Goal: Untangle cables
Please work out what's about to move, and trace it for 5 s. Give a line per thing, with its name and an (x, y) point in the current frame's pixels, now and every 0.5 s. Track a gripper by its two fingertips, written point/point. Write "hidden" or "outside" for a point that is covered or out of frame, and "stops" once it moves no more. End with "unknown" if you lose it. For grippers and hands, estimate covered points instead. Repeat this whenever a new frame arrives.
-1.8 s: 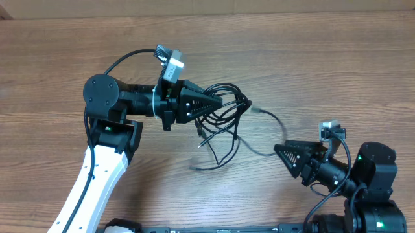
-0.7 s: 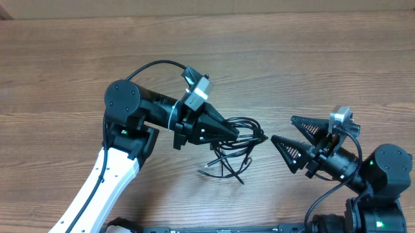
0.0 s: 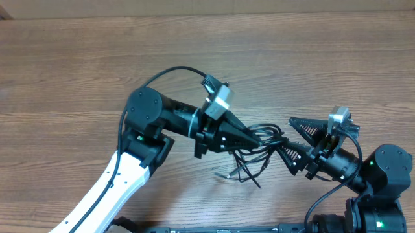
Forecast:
short black cable: (258, 145) (261, 147) (268, 151) (274, 159) (264, 160) (243, 144) (221, 129) (203, 116) (208, 117) (242, 129) (243, 127)
black cable with silver plugs: (253, 153) (256, 157) (263, 161) (275, 164) (275, 162) (261, 147) (248, 132) (232, 128) (230, 139) (257, 148) (258, 146)
thin black USB cable: (254, 157) (258, 160) (265, 162) (271, 167) (264, 168) (247, 156) (231, 143) (211, 130) (210, 128) (244, 142) (246, 142)
robot's left gripper: (260, 145)/(260, 145) (263, 146)/(263, 146) (273, 162)/(273, 162) (274, 170)/(274, 170) (269, 169)/(269, 169) (245, 134)/(245, 134) (222, 119)/(222, 119) (187, 94)/(187, 94) (206, 105)/(206, 105) (246, 121)/(246, 121) (248, 115)/(248, 115)
robot's right gripper: (273, 138)/(289, 120) (274, 137)/(290, 117) (287, 117)/(307, 112) (304, 125)/(322, 144) (311, 138)/(330, 162) (306, 140)/(326, 165) (301, 141)/(321, 165) (296, 139)/(315, 163) (271, 130)/(289, 135) (264, 135)/(276, 117) (265, 129)/(279, 115)

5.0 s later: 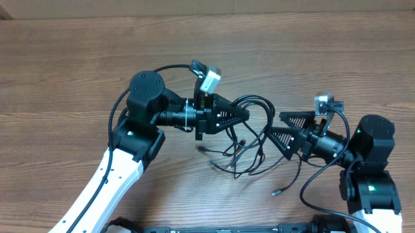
short black cable: (243, 127) (235, 125) (236, 128) (246, 137) (246, 141) (246, 137) (246, 137) (248, 139) (259, 149) (250, 137) (244, 136)
black cable with silver plugs: (258, 146) (253, 145) (252, 148) (256, 155) (256, 158) (255, 154) (255, 155) (256, 156) (261, 164) (272, 151) (267, 151)
thin black USB cable: (246, 142) (240, 140) (240, 142) (246, 150) (247, 153) (246, 150) (247, 150) (248, 151) (254, 160) (254, 150) (248, 150)
robot's left gripper: (248, 115)/(248, 115) (245, 117)/(245, 117) (249, 116)/(249, 116) (263, 136)/(263, 136) (251, 127)/(251, 127) (266, 131)/(266, 131) (265, 129)/(265, 129) (270, 135)/(270, 135) (281, 148)/(281, 148) (262, 134)/(262, 134) (251, 123)/(251, 124)
robot's right gripper: (265, 129)/(279, 115) (272, 114)/(292, 102) (272, 114)/(293, 100) (277, 109)/(303, 99) (277, 112)/(302, 103) (275, 114)/(299, 104) (274, 115)/(299, 104) (274, 114)/(299, 102) (275, 110)/(301, 102) (288, 117)/(317, 121) (262, 131)/(276, 114)

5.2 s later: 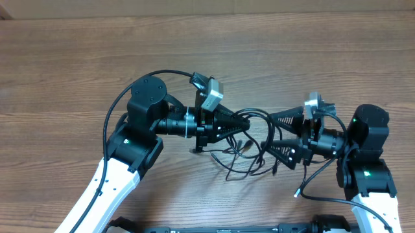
short black cable: (241, 136) (240, 136) (226, 120) (233, 125) (244, 131) (249, 133) (250, 126) (252, 118) stops
black cable with silver plugs: (265, 151) (263, 151) (251, 137) (255, 140) (262, 145) (265, 148) (271, 144) (275, 136) stops
thin black USB cable: (246, 150) (246, 153) (230, 133) (238, 138) (249, 144) (255, 147) (259, 142) (260, 135) (260, 133) (259, 134) (257, 135)
robot's left gripper: (249, 124)/(249, 124) (247, 124)/(247, 124) (233, 105)/(233, 105) (239, 110)/(239, 110) (258, 123)/(258, 123) (261, 124)/(261, 125) (224, 96)/(237, 109) (237, 113)/(253, 123) (233, 116)/(260, 121) (217, 125)/(246, 123) (226, 130)/(253, 128)
robot's right gripper: (262, 143)/(267, 118) (263, 148)/(265, 122) (264, 125)/(274, 110) (265, 145)/(265, 120) (265, 146)/(265, 121) (265, 133)/(265, 132) (267, 119)/(267, 119) (272, 107)/(272, 107) (272, 106)/(272, 106) (274, 105)/(274, 105) (273, 103)/(273, 103)

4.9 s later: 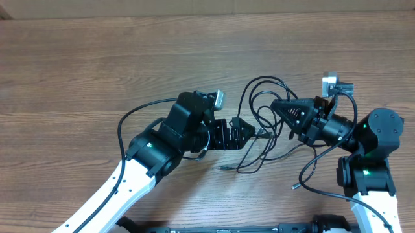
short black cable: (253, 116) (253, 116) (253, 117) (255, 117) (259, 113) (274, 108) (284, 123) (275, 142) (274, 143) (273, 145) (271, 147)
black cable with silver plugs: (276, 135) (276, 134) (276, 135) (277, 137) (280, 135) (294, 131) (303, 142) (298, 158) stops
thin black USB cable: (257, 135) (256, 135) (256, 136) (254, 138) (253, 138) (260, 135) (276, 139) (285, 146) stops
robot's left gripper: (226, 130)/(254, 130) (231, 121)/(255, 117) (232, 111)/(257, 103) (211, 135)/(240, 126) (194, 157)/(224, 146) (186, 142)/(216, 136) (181, 127)/(213, 125) (179, 127)/(212, 124) (175, 124)/(208, 122) (173, 126)/(206, 124) (172, 130)/(205, 127)
robot's right gripper: (273, 103)/(273, 103) (273, 102)/(273, 102) (272, 106)/(272, 106) (271, 107)/(271, 107) (278, 94)/(278, 94) (300, 78)/(300, 78) (314, 71)/(328, 71) (303, 72)/(339, 73) (300, 88)/(334, 95) (288, 106)/(319, 112) (283, 125)/(301, 128)

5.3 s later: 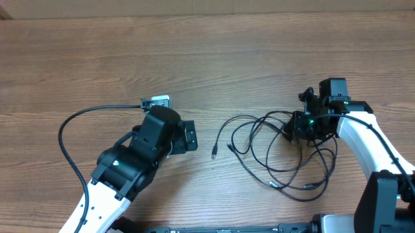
short black cable: (270, 148) (265, 133) (291, 106) (321, 69) (326, 34) (412, 54) (412, 96) hidden hidden hidden hidden
robot's right gripper: (287, 130)/(290, 131) (282, 127)/(282, 127) (312, 71)/(312, 71) (355, 16)/(355, 16) outside outside outside outside outside outside (371, 64)/(396, 84)

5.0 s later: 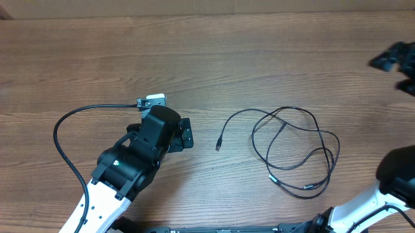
black cable with silver plugs: (296, 154) (296, 154) (296, 154) (294, 153) (293, 152) (292, 152) (293, 146) (299, 131) (305, 117) (315, 89) (324, 58)
robot's right gripper: (371, 64)/(396, 84) (310, 94)/(338, 103) (298, 114)/(322, 124) (302, 122)/(307, 124) (304, 121)/(304, 121) (303, 120)/(303, 120) (301, 111)/(301, 111) (311, 85)/(311, 85) (317, 65)/(317, 65) (330, 38)/(330, 38) outside

